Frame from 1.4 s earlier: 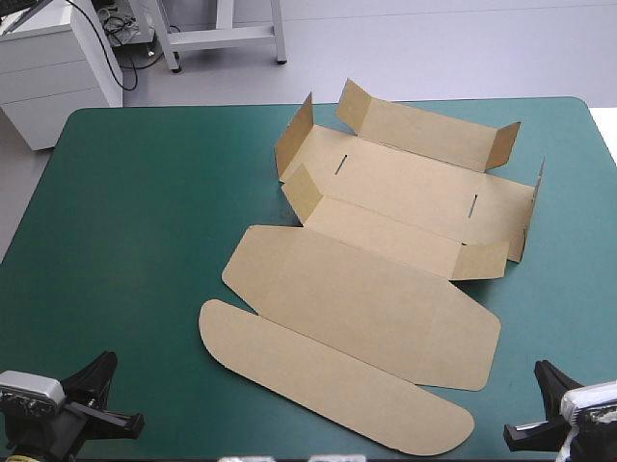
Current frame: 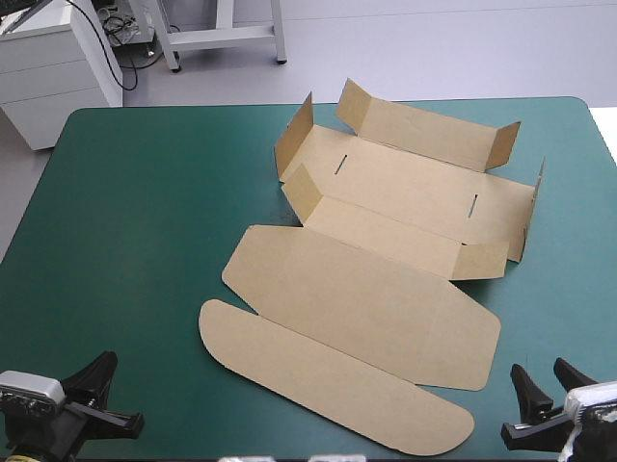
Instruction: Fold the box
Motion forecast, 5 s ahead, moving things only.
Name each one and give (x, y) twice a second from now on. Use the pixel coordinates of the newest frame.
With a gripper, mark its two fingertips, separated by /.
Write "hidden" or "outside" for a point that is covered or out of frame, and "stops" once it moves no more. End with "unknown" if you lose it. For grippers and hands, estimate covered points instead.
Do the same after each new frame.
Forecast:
brown cardboard box: (376, 268) (376, 268) (376, 268) (376, 268) (376, 268) (386, 271) (398, 274) (405, 278) (372, 289) (339, 300) (337, 310)
right gripper: (515, 366)/(559, 360) (512, 324)/(549, 315) (510, 283)/(540, 269) (505, 252)/(528, 236) (491, 252)/(509, 241) (485, 240)/(500, 232) (482, 226)/(491, 221) (471, 213)/(477, 210) (416, 208)/(420, 204) (360, 203)/(364, 199) (343, 215)/(345, 210)

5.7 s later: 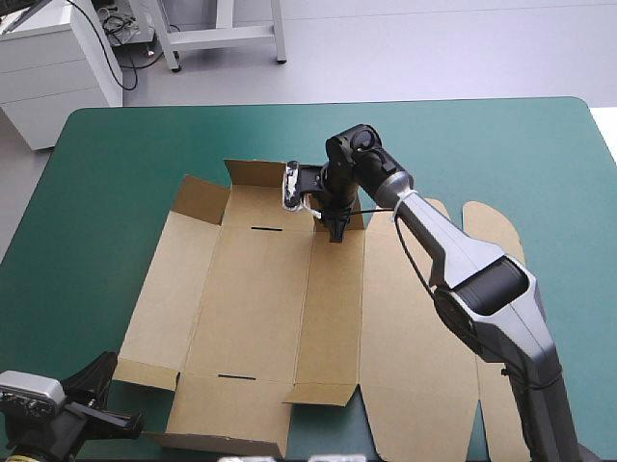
brown cardboard box: (337, 314) (337, 314) (337, 314) (337, 314) (337, 314) (337, 314) (337, 314) (337, 314) (337, 314) (338, 314) (351, 314)
left gripper: (106, 352)/(115, 355) (106, 352)/(115, 355) (106, 352)/(115, 355) (106, 352)/(115, 355) (105, 352)/(116, 355) (93, 350)/(134, 357) (102, 310)/(149, 321) (125, 290)/(160, 301) (153, 295)/(170, 304) (181, 300)/(180, 307) (205, 304)/(203, 312)
right gripper: (335, 221)/(337, 203) (340, 147)/(359, 129) (428, 109)/(458, 90) (475, 215)/(496, 203) (510, 348)/(518, 345) (508, 349)/(516, 346) (506, 350)/(514, 347) (504, 351)/(512, 348) stops

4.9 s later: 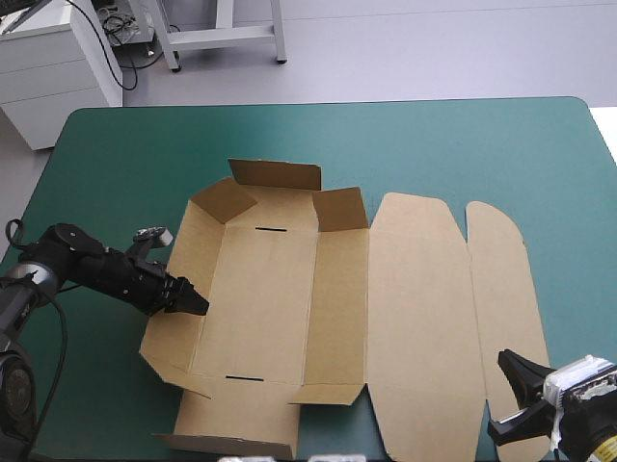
brown cardboard box: (349, 314) (357, 314) (354, 295) (335, 302) (317, 310) (303, 314) (296, 316) stops
left gripper: (207, 304)/(204, 312) (199, 299)/(197, 306) (215, 192)/(210, 197) (239, 192)/(236, 199) (263, 193)/(262, 200) (271, 192)/(271, 200) (259, 189)/(259, 196) stops
right gripper: (500, 353)/(508, 350) (500, 353)/(508, 350) (499, 353)/(507, 350) (500, 353)/(508, 350) (501, 353)/(509, 350) (500, 352)/(515, 347) (497, 347)/(528, 338) (484, 283)/(523, 275) (463, 198)/(502, 191) (443, 166)/(473, 160) (424, 177)/(442, 173)

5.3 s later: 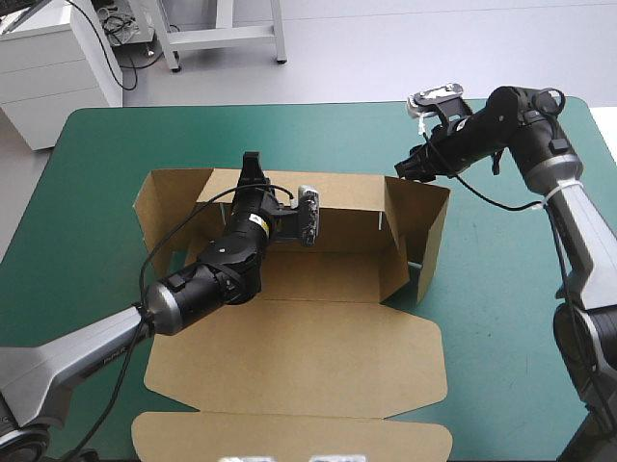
brown cardboard box: (293, 317) (291, 318) (289, 320) (289, 319) (289, 319) (300, 323) (311, 323) (322, 319) (338, 315) (358, 311) (373, 306)
left gripper: (257, 191)/(257, 198) (257, 191)/(257, 198) (257, 191)/(257, 198) (257, 191)/(257, 198) (257, 191)/(257, 198) (271, 195)/(271, 221) (288, 212)/(288, 255) (282, 206)/(286, 254) (244, 188)/(261, 229) (199, 185)/(229, 211) (160, 197)/(198, 210)
right gripper: (413, 183)/(424, 180) (400, 211)/(411, 208) (388, 238)/(398, 235) (377, 238)/(393, 234) (366, 238)/(388, 233) (372, 235)/(386, 232) (376, 230)/(384, 228) (384, 224)/(392, 222) (400, 216)/(408, 214) (417, 205)/(425, 203) (428, 196)/(436, 194)

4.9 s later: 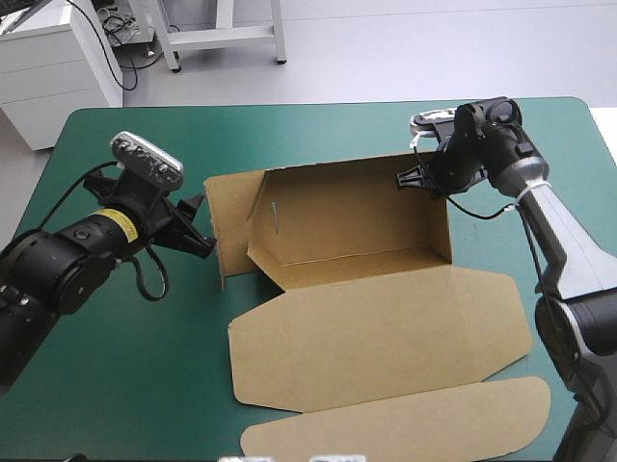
brown cardboard box: (374, 308) (371, 301) (376, 316) (388, 333) (386, 335) (386, 335) (386, 335) (386, 335) (382, 333) (375, 326) (379, 314)
left gripper: (160, 183)/(202, 196) (152, 271)/(167, 279) (117, 319)/(125, 323) (109, 332)/(116, 336) (111, 331)/(118, 335) (110, 331)/(118, 335) (110, 332)/(118, 335) (110, 332)/(118, 336) (109, 333)/(117, 337) (105, 332)/(118, 338) (96, 326)/(126, 338)
right gripper: (431, 196)/(439, 194) (418, 196)/(426, 194) (425, 211)/(432, 209) (431, 229)/(443, 225) (420, 231)/(449, 221) (426, 189)/(456, 182) (427, 200)/(455, 192) (424, 223)/(448, 214) (424, 232)/(441, 225) (427, 224)/(436, 220) (439, 207)/(448, 203)

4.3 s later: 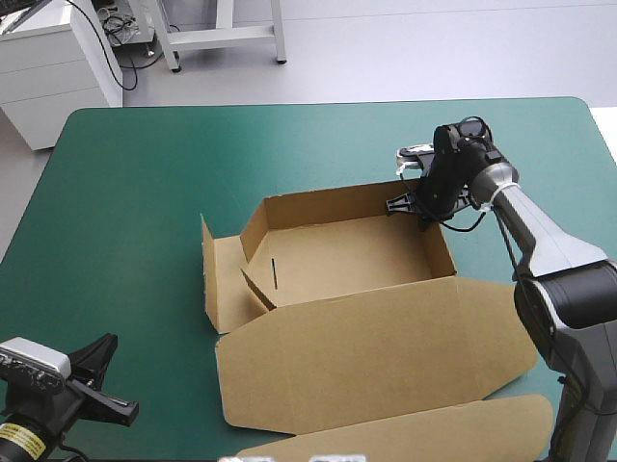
brown cardboard box: (374, 329) (377, 318) (381, 306) (384, 296) (382, 298) (381, 299) (382, 299) (386, 299) (391, 298) stops
left gripper: (108, 334)/(116, 338) (99, 328)/(124, 338) (90, 322)/(131, 338) (82, 311)/(140, 332) (102, 273)/(145, 283) (117, 230)/(150, 235) (203, 234)/(205, 242) (226, 232)/(228, 240) (250, 230)/(250, 238) (253, 219)/(253, 227) (259, 209)/(259, 217)
right gripper: (423, 229)/(433, 225) (435, 212)/(444, 209) (447, 195)/(456, 192) (457, 181)/(466, 178) (456, 181)/(464, 178) (454, 183)/(463, 180) (454, 183)/(463, 180) (456, 182)/(465, 180) (458, 182)/(466, 179) (452, 185)/(460, 182) (447, 186)/(456, 183)

